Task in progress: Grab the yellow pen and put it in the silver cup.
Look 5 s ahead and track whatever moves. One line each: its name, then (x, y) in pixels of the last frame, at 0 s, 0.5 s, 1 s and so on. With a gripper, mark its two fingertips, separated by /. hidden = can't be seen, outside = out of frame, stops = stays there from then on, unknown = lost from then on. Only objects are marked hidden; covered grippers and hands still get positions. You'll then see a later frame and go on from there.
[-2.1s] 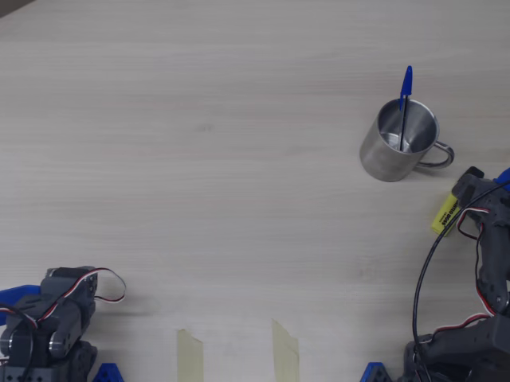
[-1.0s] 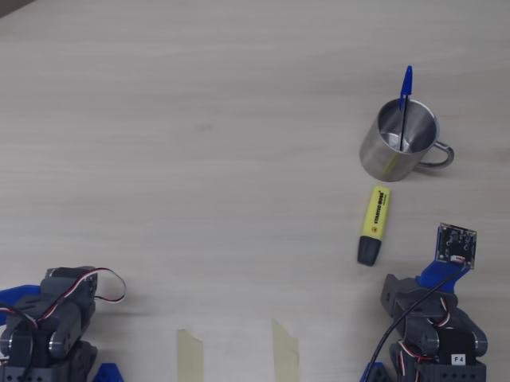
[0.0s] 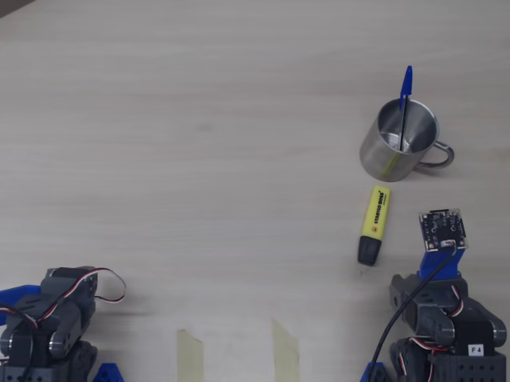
gripper: (399, 272)/(399, 272) (402, 251)/(409, 244) (394, 217)/(401, 211) (367, 205)/(374, 199) (363, 205)/(370, 199) (373, 215)/(386, 206) (377, 220)/(392, 210) (375, 225)/(389, 216) (368, 220)/(382, 211) (365, 225)/(378, 216) (363, 224)/(377, 214)

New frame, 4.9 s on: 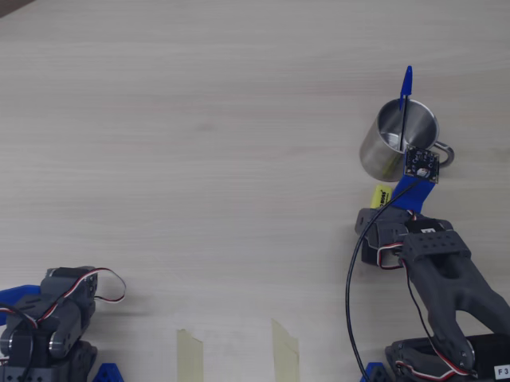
yellow highlighter pen: (375, 224) (377, 220) (377, 220) (377, 220) (362, 220) (318, 219) stops
gripper: (364, 225)/(377, 215) (363, 226)/(376, 216) (364, 225)/(375, 216) (365, 225)/(374, 218) (366, 210)/(372, 207) (366, 220)/(368, 219) (353, 215)/(355, 213) (323, 197)/(336, 180) (305, 202)/(315, 184) (309, 219)/(319, 201) (310, 224)/(320, 207)

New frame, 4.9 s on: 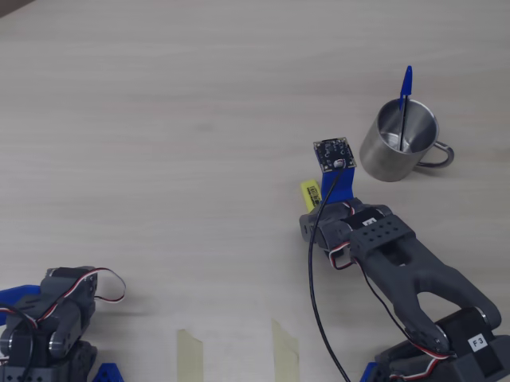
yellow highlighter pen: (320, 219) (320, 219) (321, 218) (322, 218) (324, 225) (325, 220) (330, 199) (339, 167) (344, 121) (362, 82) (386, 82)
gripper: (310, 223)/(320, 206) (310, 226)/(320, 208) (312, 225)/(318, 214) (312, 225)/(318, 214) (313, 225)/(319, 214) (315, 223)/(322, 212) (318, 202)/(325, 191) (322, 173)/(331, 162) (332, 127)/(343, 117) (345, 86)/(358, 76) (368, 70)/(383, 62)

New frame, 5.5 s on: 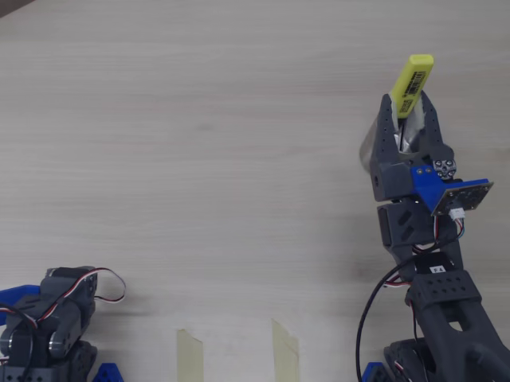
yellow highlighter pen: (410, 92) (412, 98) (407, 106) (402, 103) (405, 89) (401, 81) (394, 83) (397, 83) (400, 84) (414, 85) (428, 86)
gripper: (394, 88)/(410, 83) (396, 97)/(412, 93) (392, 107)/(406, 102) (387, 100)/(400, 94) (390, 87)/(404, 82) (386, 79)/(399, 73) (381, 80)/(394, 75) (383, 90)/(395, 84) (385, 84)/(397, 78) (400, 81)/(413, 76) (414, 82)/(427, 77)

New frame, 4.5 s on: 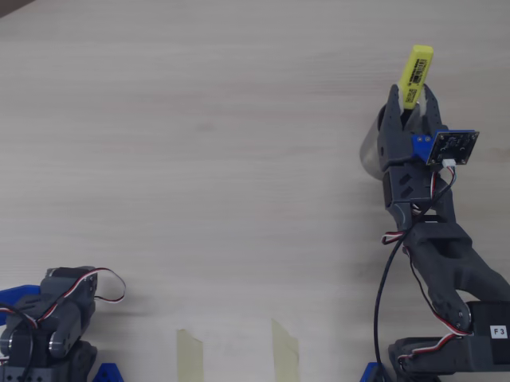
yellow highlighter pen: (414, 85) (428, 86) (422, 110) (417, 122) (415, 127) (414, 127) (407, 132) (402, 135) stops
gripper: (400, 81)/(413, 76) (414, 82)/(427, 77) (409, 107)/(421, 102) (401, 128)/(412, 123) (401, 129)/(412, 124) (401, 129)/(413, 124) (401, 128)/(414, 122) (404, 124)/(419, 117) (418, 102)/(435, 96) (440, 82)/(459, 78) (447, 89)/(460, 87)

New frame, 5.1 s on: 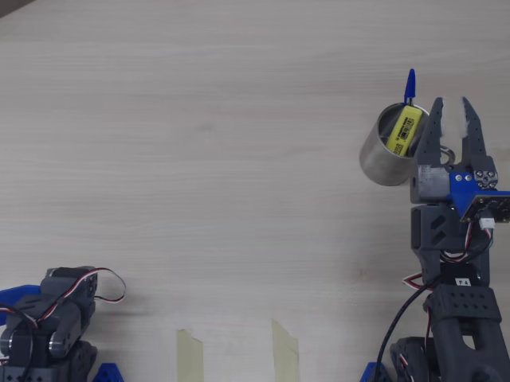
gripper: (447, 94)/(459, 92) (444, 121)/(446, 121) (437, 142)/(439, 142) (423, 156)/(424, 156) (410, 183)/(411, 183) (400, 214)/(401, 214) (394, 241)/(395, 241) (390, 268)/(391, 267) (389, 276)/(390, 276) stops

